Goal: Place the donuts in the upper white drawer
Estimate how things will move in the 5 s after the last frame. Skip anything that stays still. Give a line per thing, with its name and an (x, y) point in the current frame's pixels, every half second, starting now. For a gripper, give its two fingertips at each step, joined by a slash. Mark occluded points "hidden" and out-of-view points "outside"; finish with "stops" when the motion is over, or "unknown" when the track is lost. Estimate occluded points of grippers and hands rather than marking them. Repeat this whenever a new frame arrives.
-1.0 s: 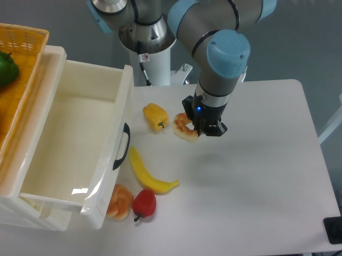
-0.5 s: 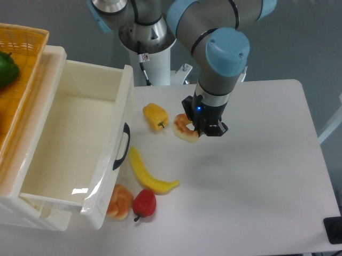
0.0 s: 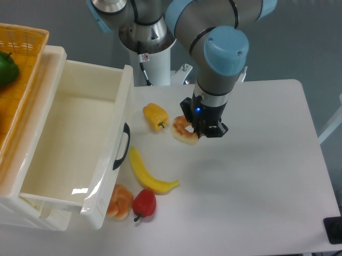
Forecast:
glazed donut: (185, 130) (171, 129) (158, 116) (133, 112) (107, 107) (91, 110) (85, 115) (83, 118) (77, 116) (77, 122) (67, 137)
gripper: (200, 135)/(200, 135) (185, 133)/(185, 133) (173, 118)/(173, 118) (156, 108)/(156, 108) (124, 107)/(124, 107) (107, 113)/(107, 113) (102, 118)/(102, 118) (109, 124)/(94, 119) (111, 125)/(88, 117) (118, 124)/(92, 116) (118, 125)/(89, 115)

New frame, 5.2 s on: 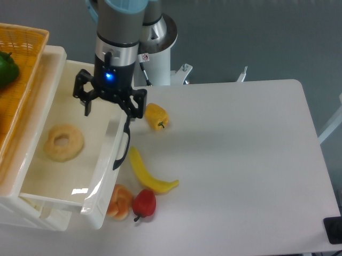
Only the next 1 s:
gripper: (123, 125)/(87, 113) (158, 132)/(124, 121) (197, 137)/(165, 126)

